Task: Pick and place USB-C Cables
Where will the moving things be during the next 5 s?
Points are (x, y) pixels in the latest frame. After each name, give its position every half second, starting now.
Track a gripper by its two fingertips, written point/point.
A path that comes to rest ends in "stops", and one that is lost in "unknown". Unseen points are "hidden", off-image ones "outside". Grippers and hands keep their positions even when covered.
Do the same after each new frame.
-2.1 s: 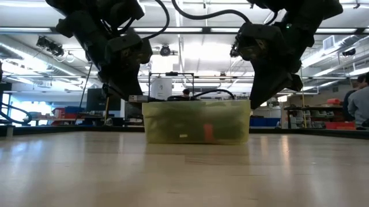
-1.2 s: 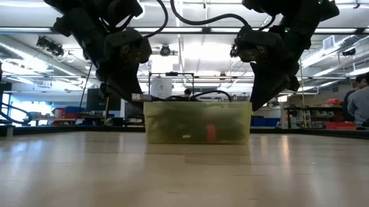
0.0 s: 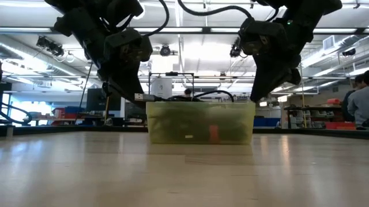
robot's left gripper: (147, 107)/(147, 107) (125, 93)/(125, 93) (125, 13)/(125, 13) (103, 11)/(103, 11) (99, 31)/(99, 31) (99, 43)/(99, 43) (91, 57)/(91, 57) (91, 69)/(90, 67) (95, 63)/(94, 61) (93, 39)/(91, 37) (92, 40)/(90, 38)
robot's right gripper: (254, 100)/(254, 100) (254, 74)/(254, 75) (257, 4)/(257, 4) outside outside outside outside outside outside outside outside

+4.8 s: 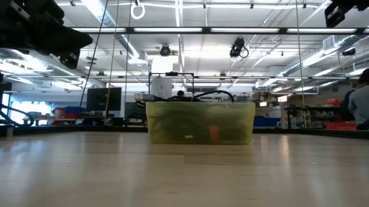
robot's left gripper: (92, 41)/(90, 39) (92, 39)/(91, 37) (99, 40)/(98, 39) (103, 45)/(102, 44) (101, 49)/(100, 47) (101, 52)/(100, 50) (100, 46)/(99, 44) (101, 43)/(100, 42) stops
robot's right gripper: outside (303, 26)/(302, 27) (294, 46)/(293, 47) (290, 49)/(289, 49) (297, 57)/(296, 58) (300, 52)/(298, 54) (293, 49)/(292, 50) (290, 51)/(289, 51) (296, 45)/(294, 46) (301, 52)/(299, 53) (301, 52)/(299, 53)

